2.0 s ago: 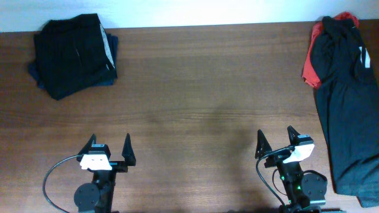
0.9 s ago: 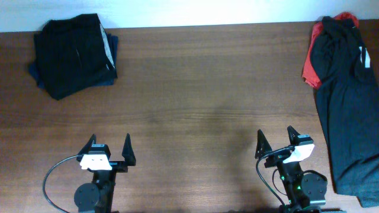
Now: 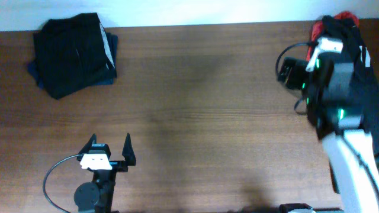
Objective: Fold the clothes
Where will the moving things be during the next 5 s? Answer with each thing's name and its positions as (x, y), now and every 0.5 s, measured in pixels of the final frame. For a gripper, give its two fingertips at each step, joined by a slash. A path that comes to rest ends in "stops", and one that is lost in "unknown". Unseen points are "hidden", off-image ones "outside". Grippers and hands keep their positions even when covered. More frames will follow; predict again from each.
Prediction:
dark green Nike T-shirt: (350, 106) (350, 106) (350, 106) (314, 110) (284, 117) (266, 126) (265, 124) (226, 124) (200, 124) stops
robot's right gripper: (288, 58)/(322, 65) (330, 69)/(359, 75) (351, 73)/(366, 79) (351, 38)/(352, 38) (138, 112)/(157, 99) (216, 72)/(242, 74) (197, 83)/(212, 84) (124, 93)/(124, 93) (207, 42)/(236, 47) (302, 105)/(333, 120) (284, 139)/(314, 156)

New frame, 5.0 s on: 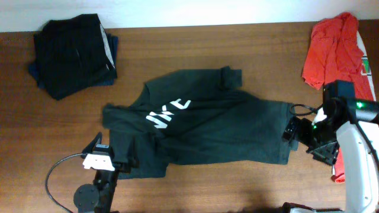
dark green Nike T-shirt: (200, 124) (200, 124) (200, 124) (197, 125) (196, 125) (196, 125) (194, 120) (192, 114) (201, 122) (201, 122) (209, 115)
robot's left gripper: (100, 133)/(131, 135) (91, 123)/(124, 120) (95, 160)/(123, 151) (109, 156)/(109, 156) (106, 146)/(106, 146) (106, 144)/(106, 144) (63, 116)/(63, 116) (63, 41)/(63, 41) (87, 62)/(121, 56) (113, 178)/(141, 164) (133, 172)/(134, 171)
robot's right gripper: (284, 139)/(314, 156) (282, 141)/(310, 158) (282, 135)/(310, 151) (286, 133)/(314, 151) (273, 156)/(289, 169) (280, 152)/(280, 152) (329, 105)/(329, 105) (316, 69)/(317, 70) (294, 77)/(323, 93) (289, 111)/(319, 126) (294, 105)/(325, 119)

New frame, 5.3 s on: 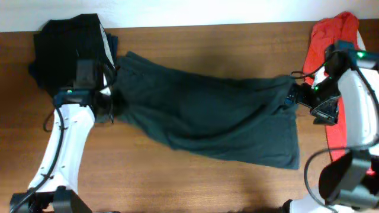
dark green Nike T-shirt: (213, 111) (215, 109) (216, 108) (211, 110) (203, 114) (203, 114) (204, 114) (205, 114) (212, 111) stops
robot's left gripper: (123, 117)/(123, 117) (115, 109)/(128, 102) (155, 121)/(163, 120) (142, 125)/(142, 125) (131, 127)/(162, 125) (131, 126)/(162, 125) (132, 126)/(162, 124) (134, 123)/(165, 121) (133, 126)/(163, 124) (116, 144)/(150, 136) (133, 162)/(152, 154)
robot's right gripper: (285, 108)/(314, 121) (278, 118)/(306, 131) (271, 133)/(297, 146) (271, 133)/(297, 146) (255, 146)/(272, 153) (253, 144)/(253, 144) (306, 107)/(306, 107) (262, 131)/(263, 131) (313, 118)/(313, 118) (285, 93)/(313, 106) (246, 103)/(277, 107)

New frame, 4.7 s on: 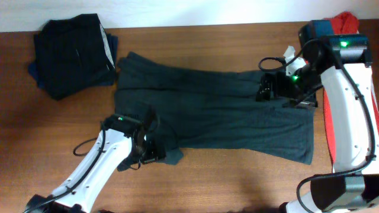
robot's left gripper: (130, 165)/(159, 157) (139, 159)/(149, 155) (131, 157)/(131, 157) (115, 166)/(135, 159) (142, 173)/(144, 171) (128, 143)/(147, 136) (112, 164)/(130, 152) (127, 157)/(133, 153) (129, 156)/(129, 156) (130, 156)/(130, 156) (116, 170)/(116, 170)
robot's right gripper: (258, 99)/(288, 105) (256, 110)/(289, 113) (261, 136)/(292, 148) (280, 142)/(305, 162) (280, 142)/(305, 162) (280, 143)/(305, 163) (281, 142)/(306, 160) (281, 142)/(306, 160) (311, 149)/(324, 174) (308, 162)/(310, 167) (332, 161)/(332, 161)

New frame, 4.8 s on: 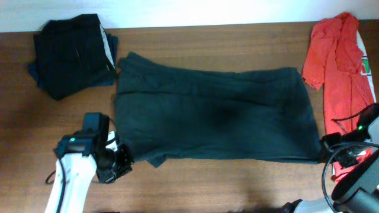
dark green Nike T-shirt: (210, 113) (207, 118) (207, 127) (208, 132) (207, 129) (203, 120) (200, 114) (197, 115) (195, 117) stops
robot's left gripper: (132, 167)/(132, 167) (105, 169)/(105, 169) (112, 160)/(112, 160) (112, 160)/(112, 160) (116, 155)/(116, 155) (128, 117)/(128, 117) (126, 95)/(130, 92) (143, 139)/(146, 138) (135, 155)/(135, 155) (97, 146)/(101, 144) (146, 98)/(164, 91)
robot's right gripper: (317, 162)/(317, 162) (342, 157)/(343, 158) (324, 148)/(333, 160) (301, 169)/(311, 193) (305, 182)/(305, 182) (331, 139)/(331, 139) (316, 117)/(321, 124) (290, 115)/(305, 127) (271, 128)/(287, 138) (268, 126)/(293, 140) (268, 127)/(293, 141)

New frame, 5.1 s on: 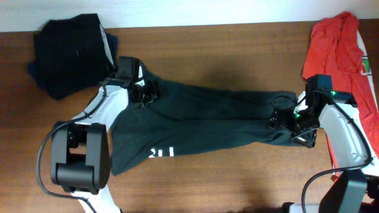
dark green Nike T-shirt: (192, 118) (192, 118) (192, 118) (192, 118) (194, 117) (195, 116) (195, 116) (195, 116) (197, 117) (203, 121) (210, 126)
robot's left gripper: (146, 100)/(162, 93) (146, 99)/(157, 92) (151, 95)/(151, 95) (151, 95)/(151, 95) (151, 95)/(151, 95) (151, 92)/(151, 92) (149, 86)/(149, 86) (149, 87)/(149, 87) (149, 84)/(149, 84) (143, 108)/(143, 108) (143, 142)/(143, 142)
robot's right gripper: (268, 126)/(293, 140) (268, 127)/(293, 140) (281, 98)/(307, 113) (277, 105)/(286, 109) (282, 105)/(297, 112) (292, 96)/(293, 96) (263, 93)/(284, 103) (251, 95)/(263, 101) (273, 85)/(273, 85) (285, 90)/(287, 90) (262, 103)/(290, 107)

